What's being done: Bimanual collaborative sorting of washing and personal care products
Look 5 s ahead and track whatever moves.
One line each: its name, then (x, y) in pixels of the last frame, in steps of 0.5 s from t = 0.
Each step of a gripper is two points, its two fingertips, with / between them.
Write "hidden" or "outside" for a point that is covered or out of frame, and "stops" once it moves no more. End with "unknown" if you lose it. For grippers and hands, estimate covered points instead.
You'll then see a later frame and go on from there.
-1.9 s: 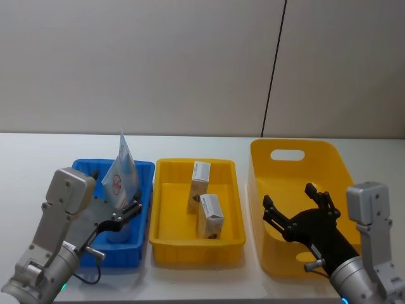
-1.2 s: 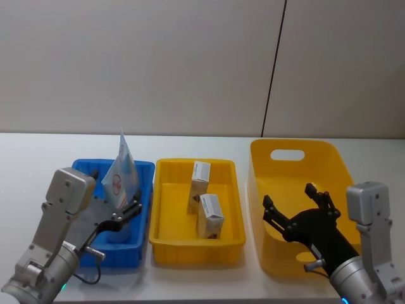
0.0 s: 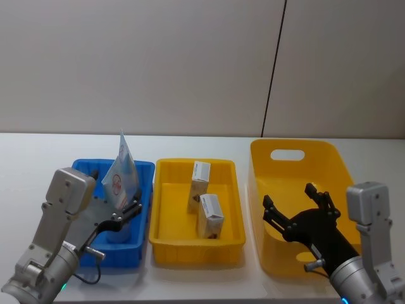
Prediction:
small white carton: (210, 217) (210, 217) (210, 217) (210, 217) (210, 217) (210, 217) (210, 217) (209, 216) (208, 213) (206, 210) (219, 169)
robot's right gripper: (265, 198)/(306, 186) (254, 193)/(295, 180) (230, 187)/(269, 174) (206, 194)/(243, 181) (199, 203)/(236, 189) (194, 213)/(229, 200) (189, 217)/(223, 204) (194, 215)/(215, 207) (198, 214)/(211, 209) (200, 203)/(213, 198) (210, 161)/(223, 156)

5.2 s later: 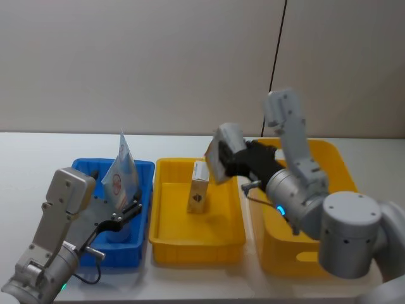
small white carton: (224, 153) (252, 153) (281, 153) (309, 153) (309, 171) (309, 188) (309, 198) stops
robot's left gripper: (98, 172)/(139, 193) (98, 172)/(139, 193) (98, 172)/(139, 193) (98, 172)/(139, 193) (98, 172)/(139, 193) (98, 172)/(139, 193) (96, 178)/(136, 197) (90, 179)/(129, 197) (85, 175)/(122, 194) (85, 173)/(121, 192) (92, 179)/(128, 197)
robot's right gripper: (222, 143)/(236, 139) (278, 125)/(293, 121) (305, 141)/(319, 138) (307, 144)/(320, 141) (305, 144)/(321, 141) (296, 147)/(330, 139) stops

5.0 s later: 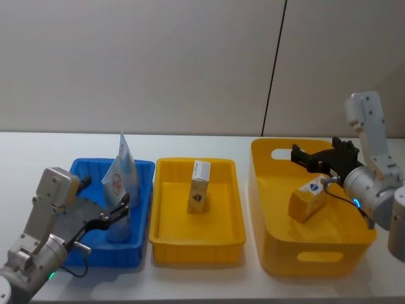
light blue and white tube: (117, 200) (117, 200) (117, 200) (118, 200) (118, 201) (118, 201) (118, 201) (118, 201) (118, 201) (116, 199) (94, 186)
robot's left gripper: (92, 179)/(128, 197) (101, 177)/(137, 194) (106, 176)/(137, 190) (114, 179)/(129, 186) (118, 181)/(124, 185) (118, 181)/(124, 185) (118, 181)/(124, 185) (118, 181)/(124, 185) (118, 181)/(125, 184) (116, 179)/(123, 182) (87, 171)/(94, 174)

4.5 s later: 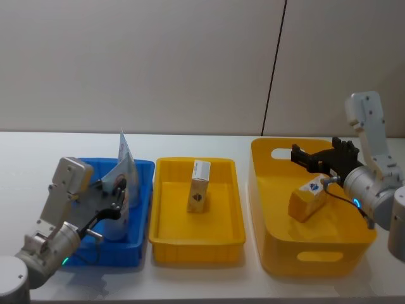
light blue and white tube: (116, 199) (94, 186) (90, 163) (113, 127) (140, 105) (155, 98) (161, 98) (162, 103) (162, 107) (164, 109) (167, 111)
robot's left gripper: (116, 179)/(123, 182) (87, 171)/(94, 174) (79, 142)/(87, 145) (107, 104)/(114, 107) (137, 83)/(144, 87) (156, 74)/(163, 78) (163, 75)/(169, 80) (162, 80)/(169, 84) (159, 87)/(166, 91) (161, 88)/(168, 92) (166, 90)/(173, 94)
robot's right gripper: (294, 147)/(332, 139) (294, 147)/(332, 139) (294, 147)/(332, 139) (279, 138)/(316, 127) (249, 136)/(283, 118) (217, 147)/(246, 120) (190, 166)/(213, 130) (179, 171)/(199, 132) (173, 168)/(195, 129) (161, 166)/(184, 129) (153, 159)/(177, 124)

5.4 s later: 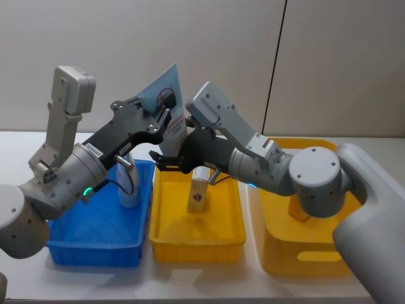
light blue and white tube: (167, 114) (168, 115) (168, 115) (168, 115) (168, 115) (168, 115) (168, 116) (172, 113) (182, 106) (225, 89) (261, 83)
robot's left gripper: (166, 93)/(173, 97) (165, 94)/(173, 98) (165, 94)/(172, 99) (165, 94)/(172, 99) (165, 94)/(172, 99) (165, 94)/(172, 99) (165, 94)/(172, 99) (162, 90)/(179, 101) (154, 85)/(187, 106) stops
robot's right gripper: (150, 154)/(175, 120) (153, 145)/(169, 124) (156, 141)/(166, 127) (156, 140)/(166, 127) (156, 140)/(166, 127) (156, 140)/(166, 127) (156, 140)/(166, 127) (157, 140)/(166, 128) (172, 129)/(179, 120) (220, 107)/(228, 100) (262, 101)/(270, 95)

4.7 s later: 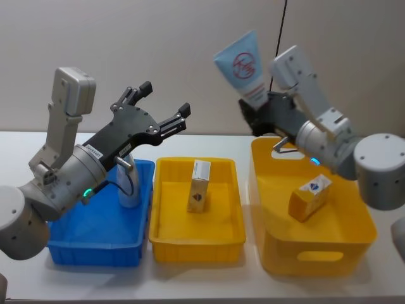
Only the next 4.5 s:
light blue and white tube: (248, 80) (273, 85) (279, 112) (289, 146) (297, 156) (298, 166) (283, 198) (276, 212) stops
robot's right gripper: (241, 102)/(250, 95) (270, 107)/(278, 101) (278, 135)/(285, 130) (289, 169)/(295, 163) (300, 179)/(306, 174) (303, 180)/(311, 174) (298, 185)/(317, 169) (296, 187)/(321, 166) stops

